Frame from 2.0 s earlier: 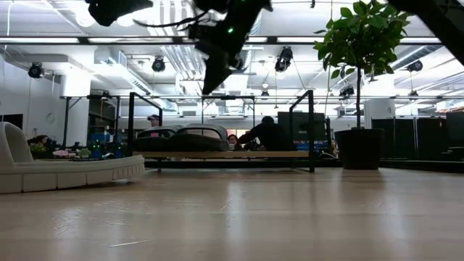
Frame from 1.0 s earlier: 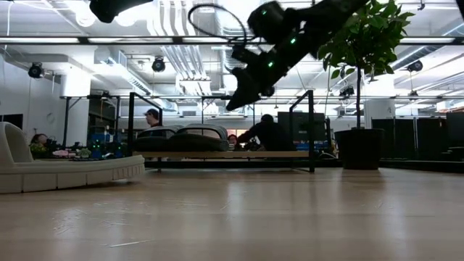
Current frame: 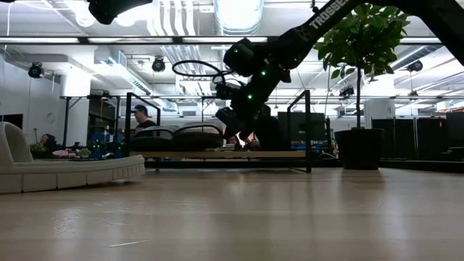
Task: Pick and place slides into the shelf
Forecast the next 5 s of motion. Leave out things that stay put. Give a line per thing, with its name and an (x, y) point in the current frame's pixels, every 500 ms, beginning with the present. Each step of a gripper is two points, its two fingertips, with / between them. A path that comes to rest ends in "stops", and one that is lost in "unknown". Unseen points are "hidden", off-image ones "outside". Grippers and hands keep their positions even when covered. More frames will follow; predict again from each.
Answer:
robot's right gripper: (225, 137)/(225, 137) (225, 138)/(225, 138) (222, 140)/(222, 140) (223, 142)/(224, 142) (218, 100)/(219, 100) outside outside outside outside/(348, 1) outside outside

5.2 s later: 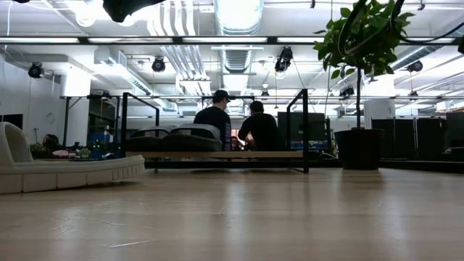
beige slide sandal: hidden hidden hidden hidden hidden hidden (351, 40) (320, 10) (295, 1) hidden hidden
robot's right gripper: outside outside outside outside outside outside (401, 48)/(401, 49) outside outside outside outside

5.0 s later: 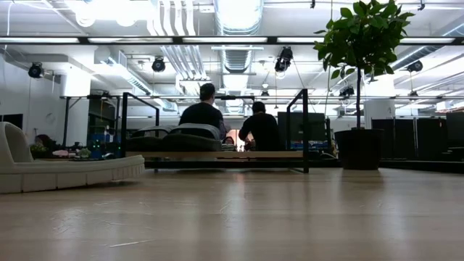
beige slide sandal: hidden hidden hidden (265, 1) (239, 1) (236, 3) (240, 2) (251, 3) (250, 2) (249, 2) (224, 2)
robot's right gripper: outside outside outside outside outside outside outside outside outside (323, 7)/outside outside

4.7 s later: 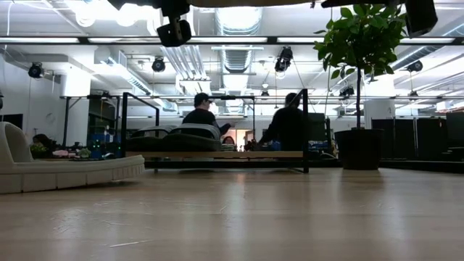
beige slide sandal: (251, 2) (207, 1) hidden (257, 5) (257, 19) (256, 34) (252, 49) (243, 91) (243, 115) (242, 125) (241, 134)
robot's left gripper: outside outside outside outside (178, 8)/outside (167, 17)/(167, 7) (159, 7)/outside (158, 8)/outside stops
robot's right gripper: (320, 5)/outside outside outside outside outside (290, 4)/(292, 3) (255, 34)/(257, 32) (242, 80)/(244, 77) (238, 103)/(239, 100) (255, 127)/(256, 124) (242, 136)/(243, 133)

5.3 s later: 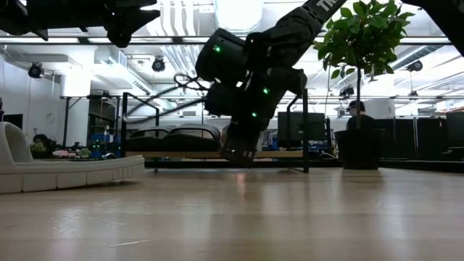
robot's right gripper: (238, 138)/(239, 136) (229, 143)/(230, 140) (221, 155)/(228, 144) (214, 144)/(222, 135) (214, 104)/(222, 99) (249, 99)/(249, 99) (260, 115)/(260, 115) (261, 136)/(261, 135) (255, 140)/(255, 140) (260, 135)/(260, 135) (236, 86)/(236, 86)

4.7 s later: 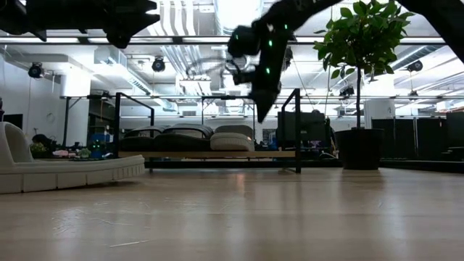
robot's left gripper: (156, 14)/(153, 5) (156, 15)/(153, 6) (156, 15)/(154, 6) (156, 16)/(154, 6) (159, 20)/(156, 11) outside outside (157, 10)/(152, 5) (151, 14)/(144, 9) (65, 64)/(40, 48) outside
robot's right gripper: (261, 123)/(261, 123) (224, 57)/(224, 57) (220, 11)/(220, 11) outside outside outside (260, 4)/(260, 4) (258, 6)/(258, 6) (261, 6)/(261, 6) (260, 16)/(260, 16) (260, 15)/(260, 15)

